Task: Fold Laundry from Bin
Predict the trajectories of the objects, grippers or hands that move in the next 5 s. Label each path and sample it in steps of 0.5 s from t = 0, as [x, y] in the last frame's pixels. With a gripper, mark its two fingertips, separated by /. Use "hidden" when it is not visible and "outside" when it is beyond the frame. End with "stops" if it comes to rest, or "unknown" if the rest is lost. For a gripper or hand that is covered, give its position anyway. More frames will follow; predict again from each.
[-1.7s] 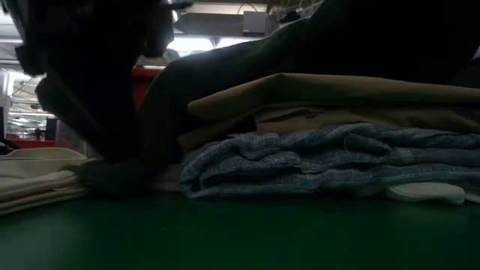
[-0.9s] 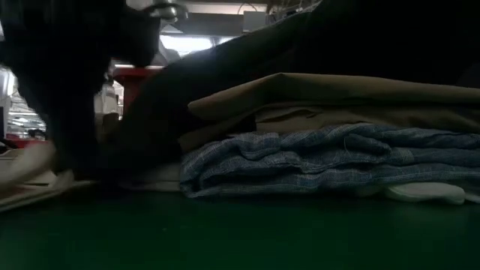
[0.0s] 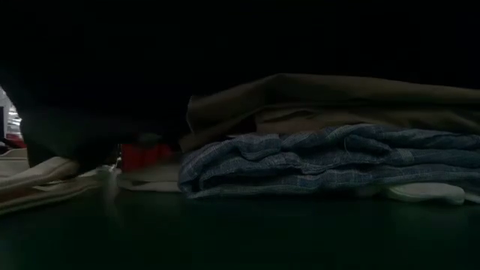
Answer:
dark green garment: [217, 60] [213, 61] [210, 64] [224, 81] [236, 94] [238, 94] [240, 94] [240, 94] [240, 94] [249, 93] [260, 91]
robot's left gripper: outside outside outside [112, 66]/[112, 66] [93, 93]/[94, 92] [94, 94]/[98, 91] [94, 95]/[102, 89] [139, 73]/[144, 63] [183, 77]/[187, 71] [197, 106]/[205, 104] [202, 96]/[203, 96]
robot's right gripper: outside outside outside outside [466, 64]/[466, 64] [442, 70]/[441, 70] [449, 73]/[436, 72] [454, 63]/[435, 68] [435, 45]/[417, 56] stops

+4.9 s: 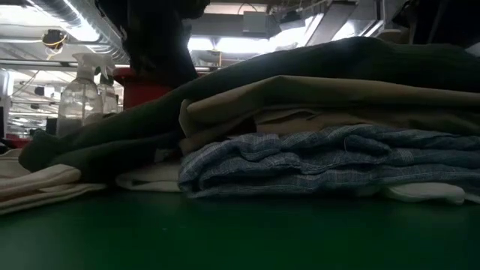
dark green garment: [259, 92] [265, 91] [270, 94] [270, 94] [270, 94] [270, 94] [270, 95] [270, 97] [263, 103] [255, 109] [250, 113]
folded cream cloth: [37, 181] [37, 181] [37, 181] [37, 181] [37, 181] [37, 181] [37, 181] [37, 181] [36, 180] [32, 178] [26, 177]
robot's left gripper: [202, 102]/[203, 102] [203, 84]/[203, 83] [202, 96]/[206, 94] [197, 87]/[207, 79] [193, 78]/[201, 66] [192, 79]/[201, 66] [192, 62]/[197, 45] [131, 63]/[128, 41] [91, 175]/[88, 179] [33, 182]/[25, 192] outside
robot's right gripper: [435, 45]/[417, 56] [462, 38]/[437, 54] [462, 30]/[436, 49] outside outside outside outside outside outside outside outside

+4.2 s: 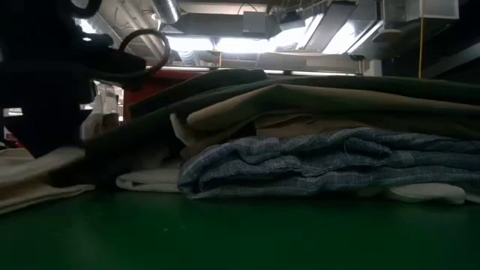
dark green garment: [259, 106] [253, 111] [247, 115] stops
folded cream cloth: [35, 178] [29, 178] stops
robot's left gripper: [64, 185]/[61, 194] [18, 177]/[7, 189] outside outside [12, 105]/[8, 106] [77, 104]/[73, 106] [126, 36]/[130, 29] [168, 52]/[178, 47] [203, 86]/[216, 82] [210, 104]/[224, 102] [218, 115]/[229, 113]
robot's right gripper: outside outside outside outside outside outside outside [411, 29]/[395, 35] [403, 34]/[386, 39] stops

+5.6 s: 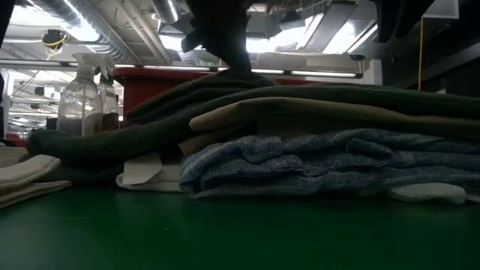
dark green garment: [247, 112] [246, 104] [244, 106] [244, 104] [244, 97] [244, 97] [244, 97] [245, 97] [246, 96] [254, 91] [263, 86]
robot's left gripper: [249, 76]/[249, 76] [245, 49]/[245, 49] [233, 103]/[233, 103] [249, 75]/[259, 68] [268, 29]/[281, 17] [270, 62]/[284, 57] [266, 90]/[279, 86] [272, 107]/[285, 104] [305, 91]/[305, 91] [363, 17]/[363, 16] [395, 25]/[395, 25]
robot's right gripper: [402, 32]/[386, 38] [395, 29]/[380, 35] [369, 14]/[357, 24] [376, 17]/[363, 26] outside/[374, 7] [402, 11]/[389, 18] [402, 21]/[390, 25] [401, 21]/[388, 25] [401, 21]/[388, 25] [398, 20]/[386, 23] [386, 9]/[372, 17]

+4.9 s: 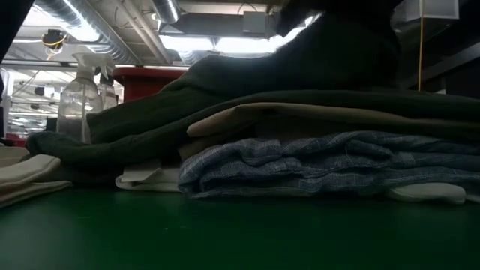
robot's left gripper: [389, 14]/[389, 14] [408, 43]/[408, 43] [418, 43]/[419, 43] [418, 44]/[418, 44] [416, 45]/[416, 45] [416, 45]/[416, 45] [416, 44]/[416, 44] [416, 44]/[416, 44] [424, 37]/[424, 37] [431, 32]/[431, 32] [430, 32]/[436, 27]
robot's right gripper: [385, 8]/[372, 15] [386, 35]/[367, 38] [413, 72]/[394, 75] [464, 71]/[446, 75] outside outside outside/[471, 105] outside/[476, 103] outside outside outside

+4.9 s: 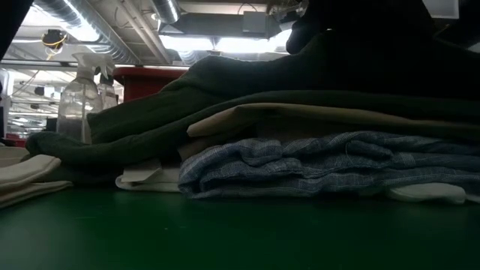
robot's left gripper: [433, 30]/[434, 29] [422, 15]/outside outside [374, 47]/[381, 41] [329, 112]/[334, 110] [321, 117]/[326, 116] [323, 102]/[328, 99] [326, 81]/[331, 78] [301, 60]/[305, 57] [285, 83]/[294, 79] [272, 112]/[282, 108]
robot's right gripper: outside outside outside [439, 105]/[431, 101] outside/[478, 166] outside outside outside outside/[466, 101] [473, 90]/[459, 98] [474, 90]/[458, 97]

